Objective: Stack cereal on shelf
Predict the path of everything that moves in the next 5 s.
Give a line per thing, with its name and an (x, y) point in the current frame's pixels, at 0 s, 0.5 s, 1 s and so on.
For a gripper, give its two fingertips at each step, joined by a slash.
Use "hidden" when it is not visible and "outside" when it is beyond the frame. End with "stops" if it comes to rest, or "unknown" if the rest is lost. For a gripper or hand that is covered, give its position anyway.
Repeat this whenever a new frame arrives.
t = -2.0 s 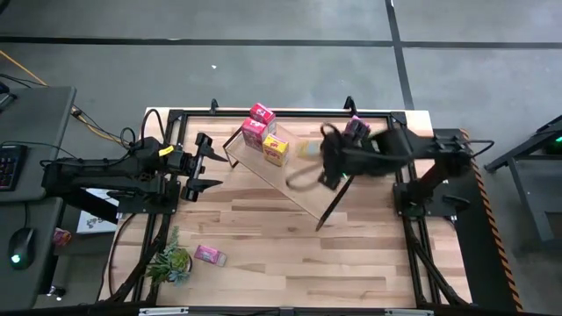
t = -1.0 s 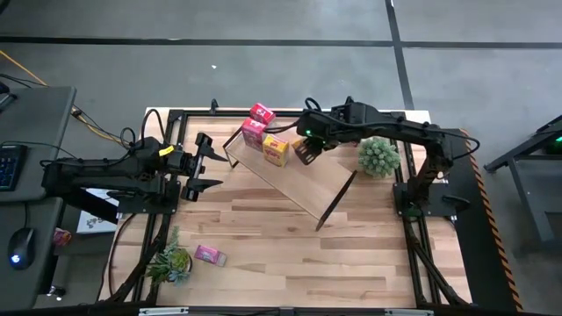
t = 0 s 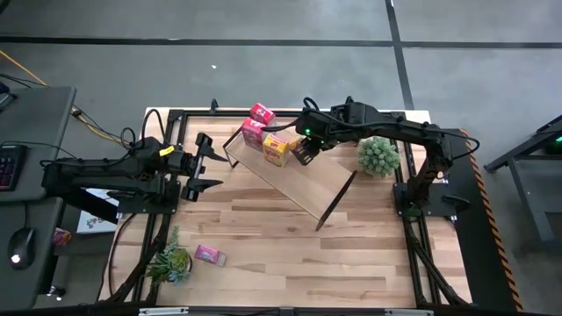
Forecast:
yellow cereal box: (297, 147) (297, 147) (296, 146) (295, 145) (295, 144) (295, 145) (295, 145) (294, 144) (290, 143) (287, 141) (284, 139)
robot's right gripper: (305, 147)/(312, 141) (305, 147)/(312, 141) (304, 148)/(313, 141) (295, 147)/(306, 136) (301, 144)/(310, 131) (330, 165)/(339, 150) (315, 168)/(316, 165) (305, 152)/(306, 152) (301, 153)/(301, 153) (298, 150)/(298, 150) (293, 148)/(293, 148)

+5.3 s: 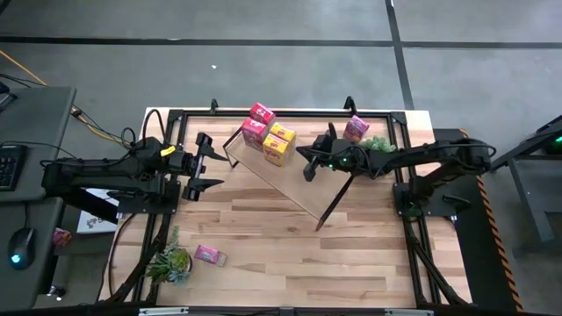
purple cereal box: (210, 255) (210, 255) (210, 255) (210, 255) (210, 255) (210, 256) (210, 256) (211, 256) (236, 234) (277, 196) hidden
robot's left gripper: (228, 161)/(224, 181) (232, 170)/(226, 189) (243, 202)/(232, 220) (231, 248)/(219, 265) (218, 253)/(208, 270) (215, 248)/(207, 265) (215, 244)/(207, 261) (213, 248)/(206, 262) (218, 251)/(214, 258) (280, 191)/(275, 201) (292, 162)/(287, 170)
robot's right gripper: (295, 148)/(295, 148) (313, 152)/(313, 152) (320, 155)/(320, 155) (321, 155)/(321, 155) (323, 154)/(323, 154) (323, 155)/(323, 154) (321, 157)/(321, 157) (321, 157)/(321, 157) (321, 157)/(321, 157) (323, 151)/(323, 151) (344, 133)/(344, 133)

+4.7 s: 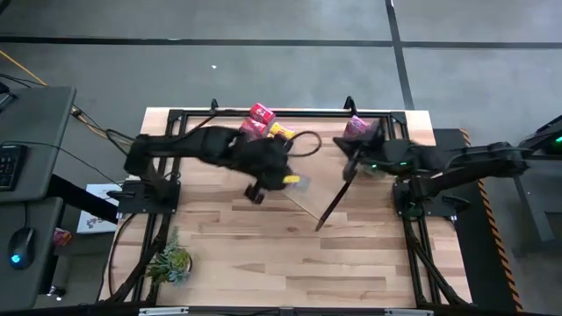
purple cereal box: (294, 181) hidden hidden hidden (303, 157) (303, 156) (303, 156) (303, 156) (303, 156) (302, 157) (300, 161)
robot's left gripper: (290, 172)/(285, 180) (295, 162)/(290, 170) (298, 157)/(291, 166) (304, 151)/(296, 164) (306, 144)/(298, 158) (301, 130)/(294, 144) (270, 111)/(271, 122) (241, 134)/(241, 134) (235, 137)/(235, 137) stops
robot's right gripper: (332, 139)/(332, 139) (342, 134)/(342, 134) (337, 138)/(337, 138) (337, 139)/(337, 139) (337, 139)/(337, 139) (340, 135)/(340, 135) (332, 134)/(332, 134) (316, 148)/(316, 148) (308, 146)/(308, 146) (303, 152)/(303, 152) (303, 158)/(303, 158)

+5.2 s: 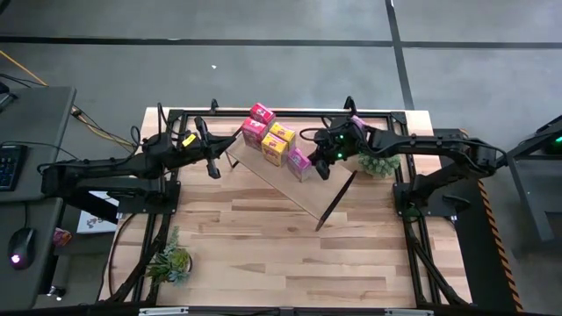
purple cereal box: (356, 131) (356, 131) (356, 131) hidden (356, 131) (355, 131) (355, 131) (355, 131) (342, 118) (329, 141) (319, 155)
robot's right gripper: (302, 162)/(302, 162) (300, 160)/(300, 160) (298, 160)/(298, 160) (318, 127)/(318, 127) (345, 116)/(354, 112) (346, 124)/(360, 116) (350, 134)/(363, 123) (352, 131)/(358, 126) (342, 120)/(347, 116) (327, 150)/(333, 144) (318, 157)/(324, 152)

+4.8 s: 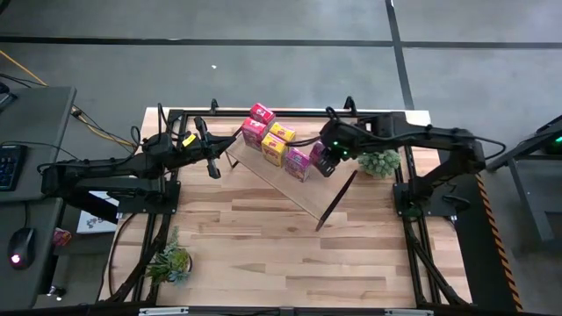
purple cereal box: (321, 154) (318, 155) (315, 155) (314, 155) (314, 155) (314, 154) (314, 154) (309, 154) stops
robot's left gripper: (236, 138)/(236, 138) (236, 138)/(236, 138) (236, 138)/(236, 138) (236, 138)/(236, 138) (236, 138)/(236, 138) (236, 138)/(236, 139) (236, 139)/(236, 139) (236, 138)/(236, 138) (236, 139)/(236, 139) (237, 166)/(237, 166) (214, 192)/(214, 192)
robot's right gripper: (321, 156)/(327, 150) (316, 157)/(321, 152) (313, 157)/(319, 151) (306, 159)/(315, 147) (307, 151)/(315, 138) (315, 151)/(321, 136) (335, 169)/(337, 166) (322, 158)/(322, 158) (328, 158)/(328, 158) (340, 152)/(340, 152) (341, 152)/(341, 152)

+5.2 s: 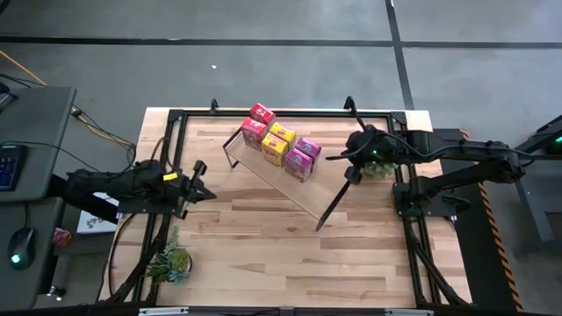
robot's right gripper: (340, 154)/(340, 154) (346, 170)/(346, 170) (355, 177)/(355, 177) (353, 182)/(353, 182) stops

